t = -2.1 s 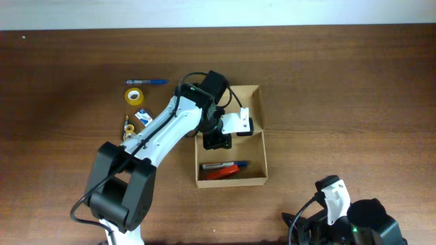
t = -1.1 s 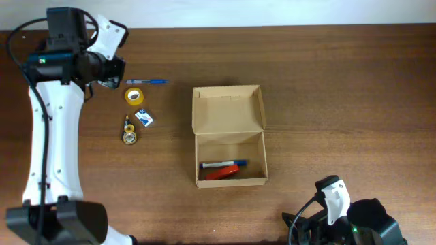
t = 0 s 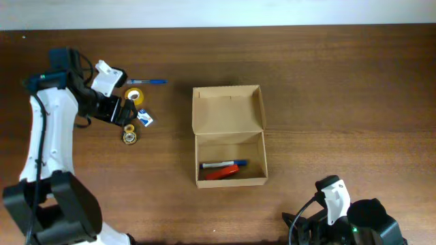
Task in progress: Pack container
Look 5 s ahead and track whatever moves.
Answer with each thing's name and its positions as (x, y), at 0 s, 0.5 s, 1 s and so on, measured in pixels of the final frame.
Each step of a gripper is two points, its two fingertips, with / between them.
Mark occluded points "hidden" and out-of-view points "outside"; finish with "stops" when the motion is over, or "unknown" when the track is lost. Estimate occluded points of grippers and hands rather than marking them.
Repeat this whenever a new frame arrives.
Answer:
yellow correction tape dispenser: (129, 132) (129, 132) (129, 132) (129, 132) (127, 133) (126, 129) (125, 119) hidden hidden hidden (232, 152)
robot's left gripper: (109, 107)/(137, 116) (109, 120)/(139, 126) (112, 124)/(142, 129) (113, 125)/(143, 131) (118, 128)/(140, 132) (124, 129)/(133, 131) (130, 95)/(140, 97) (215, 109)/(222, 118) (224, 138)/(228, 148) (222, 146)/(224, 156) (222, 141)/(226, 159)

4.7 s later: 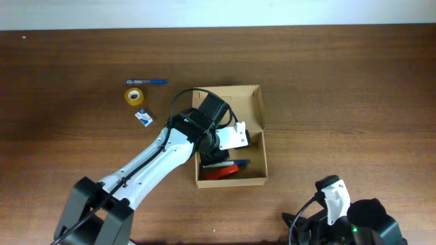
robot's left gripper: (222, 145)/(224, 157) (222, 140)/(227, 158) (177, 85)/(192, 104) (127, 92)/(145, 107) (140, 107)/(155, 121) (139, 110)/(153, 124) (140, 111)/(154, 124) (141, 114)/(151, 123) (139, 112)/(151, 119) (180, 86)/(191, 99) (238, 124)/(243, 140)

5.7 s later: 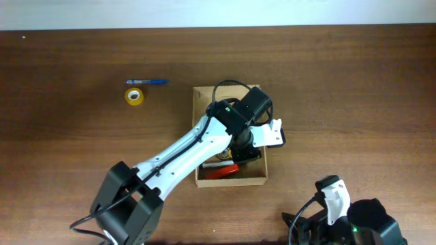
robot's left gripper: (251, 145)/(254, 160) (255, 143)/(259, 158) (253, 147)/(256, 161) (252, 149)/(255, 163) (256, 154)/(259, 168) (256, 154)/(261, 173) (256, 146)/(260, 166) (215, 87)/(227, 111) (125, 66)/(151, 85) (121, 71)/(147, 84) (122, 81)/(150, 90)

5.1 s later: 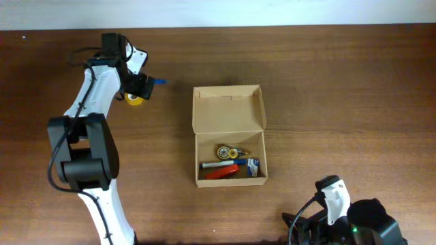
robot's left gripper: (123, 82)/(151, 91) (122, 90)/(149, 96) (128, 93)/(147, 96) (131, 99)/(145, 101) (140, 73)/(155, 76) (195, 71)/(209, 85) (229, 115)/(238, 130) (239, 143)/(245, 159) (243, 148)/(248, 164) (245, 150)/(249, 165) (244, 148)/(249, 167)

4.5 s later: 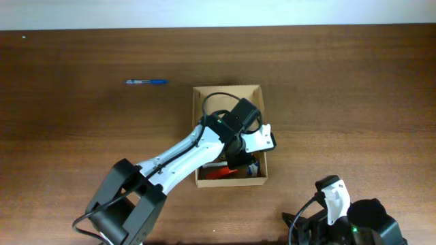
blue ballpoint pen: (146, 82) (146, 82) (146, 82) hidden (146, 82) (146, 82) (146, 82) (146, 82) (146, 82) (147, 88) (159, 102)
robot's left gripper: (245, 150)/(249, 165) (244, 148)/(249, 167) (213, 81)/(228, 104) (143, 61)/(167, 81) (134, 68)/(159, 87) (141, 62)/(162, 81) (139, 68)/(158, 86) (143, 75)/(158, 89) (148, 78)/(158, 87) (154, 86)/(154, 86) (165, 70)/(165, 70)

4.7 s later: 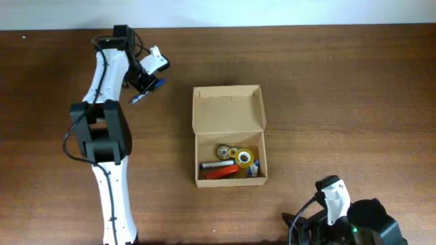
blue ballpoint pen: (147, 92) (168, 109) (188, 125) (208, 142) (218, 147) (222, 150) (223, 154) (223, 152) stops
robot's left gripper: (156, 88)/(156, 89) (180, 66)/(180, 66) (198, 79)/(198, 80) (217, 143)/(217, 144) (230, 145)/(230, 146) (231, 151)/(231, 152) (233, 153)/(233, 154) (233, 145)/(235, 162) (234, 131)/(241, 148) (192, 106)/(206, 117) (171, 100)/(186, 108)
robot's right gripper: (284, 215)/(314, 198) (284, 215)/(314, 198) (284, 215)/(314, 198) (284, 215)/(314, 198) (284, 215)/(314, 198) (284, 215)/(314, 198) (284, 215)/(314, 198) (284, 215)/(314, 198) (284, 215)/(314, 198) (284, 215)/(314, 198) (279, 202)/(309, 183)

